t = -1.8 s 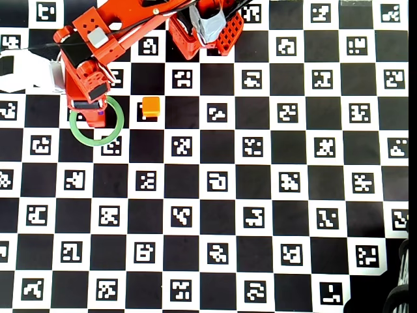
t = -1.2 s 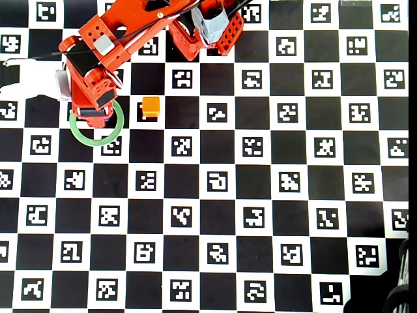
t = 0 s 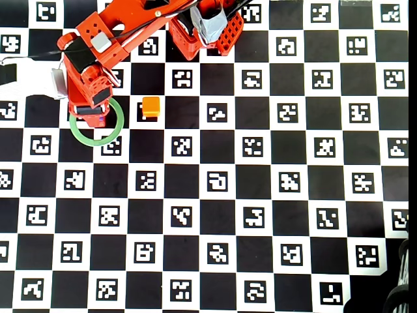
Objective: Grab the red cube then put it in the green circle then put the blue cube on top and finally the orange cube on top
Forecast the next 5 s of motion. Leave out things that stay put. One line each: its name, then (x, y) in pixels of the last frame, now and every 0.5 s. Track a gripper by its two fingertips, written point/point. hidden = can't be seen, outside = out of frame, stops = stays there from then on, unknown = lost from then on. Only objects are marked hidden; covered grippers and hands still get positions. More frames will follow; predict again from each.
red robot gripper: (95, 122)/(94, 103) (94, 122)/(93, 103) (95, 123)/(94, 104) (95, 123)/(94, 104) (95, 123)/(94, 104) (95, 123)/(94, 104) (95, 141)/(94, 104) (97, 147)/(95, 104) (100, 150)/(97, 103) (109, 142)/(106, 98) (122, 137)/(120, 95)

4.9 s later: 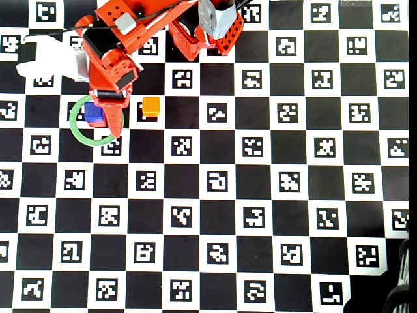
red robot gripper: (117, 137)/(115, 95) (137, 140)/(137, 96) (152, 142)/(153, 98) (158, 141)/(158, 98) (155, 139)/(156, 95) (151, 142)/(153, 96) (150, 145)/(152, 99) (150, 145)/(152, 99) (151, 140)/(152, 99) (152, 131)/(152, 99) (153, 122)/(152, 100)

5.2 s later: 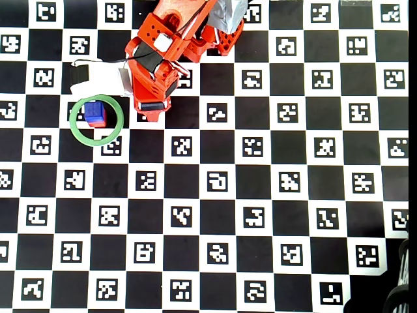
red robot gripper: (153, 119)/(152, 100) (156, 115)/(155, 97) (148, 115)/(147, 96) (128, 112)/(126, 93) (111, 115)/(109, 95) (95, 119)/(93, 98) (85, 122)/(84, 102) (79, 120)/(78, 100) (81, 121)/(80, 100) (84, 121)/(82, 101) (87, 121)/(85, 101)

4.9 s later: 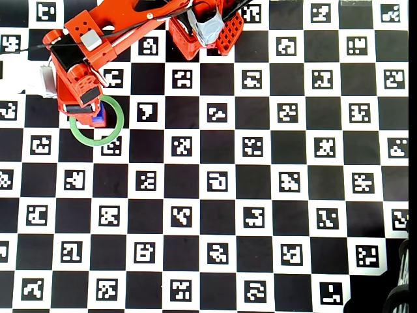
red robot gripper: (87, 121)/(85, 101) (90, 121)/(87, 101) (90, 121)/(87, 101) (90, 121)/(88, 101) (91, 121)/(88, 101) (91, 121)/(88, 101) (91, 125)/(88, 101) (91, 138)/(89, 100) (95, 139)/(94, 98) (102, 137)/(104, 93) (122, 125)/(135, 83)

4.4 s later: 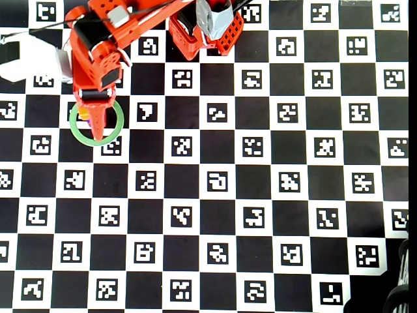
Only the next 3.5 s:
red robot gripper: (98, 140)/(98, 95) (118, 127)/(129, 85) (145, 120)/(152, 96) (167, 118)/(168, 109) (185, 119)/(183, 111) (205, 113)/(202, 107) (214, 109)/(209, 104) (217, 107)/(212, 104)

